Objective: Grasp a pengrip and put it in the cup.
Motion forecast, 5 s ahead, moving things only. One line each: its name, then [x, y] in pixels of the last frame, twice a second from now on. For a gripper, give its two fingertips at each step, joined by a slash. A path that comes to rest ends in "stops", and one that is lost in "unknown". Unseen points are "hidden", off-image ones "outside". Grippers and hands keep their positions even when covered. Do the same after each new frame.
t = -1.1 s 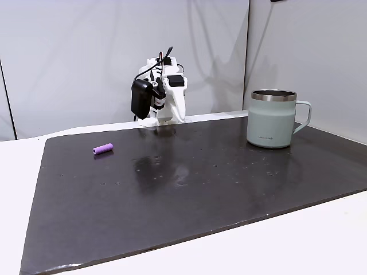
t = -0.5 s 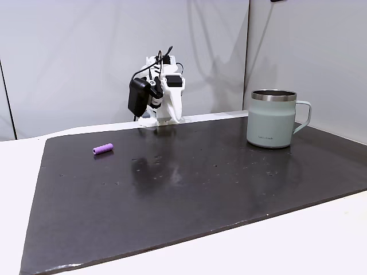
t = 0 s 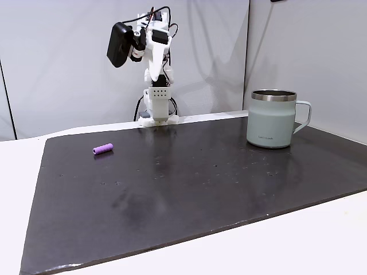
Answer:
purple pen grip: [103, 149] [103, 149] [103, 149] [103, 149] [103, 149] [103, 149] [119, 125] [134, 101] [180, 72] [242, 65] hidden
white robot gripper: [154, 80]/[155, 80] [132, 87]/[136, 88] [111, 98]/[117, 100] [96, 121]/[105, 125] [94, 138]/[102, 143] [99, 151]/[104, 155] [115, 126]/[118, 129] [130, 101]/[133, 103] [176, 73]/[178, 74] [238, 67]/[242, 66] [264, 70]/[273, 67]

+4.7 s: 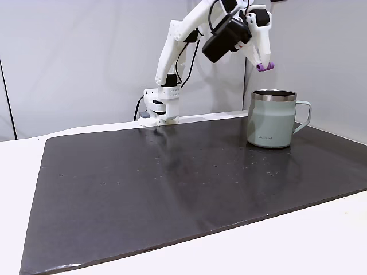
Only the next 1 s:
white robot gripper: [261, 68]/[266, 68] [266, 72]/[278, 67] [272, 75]/[290, 67]

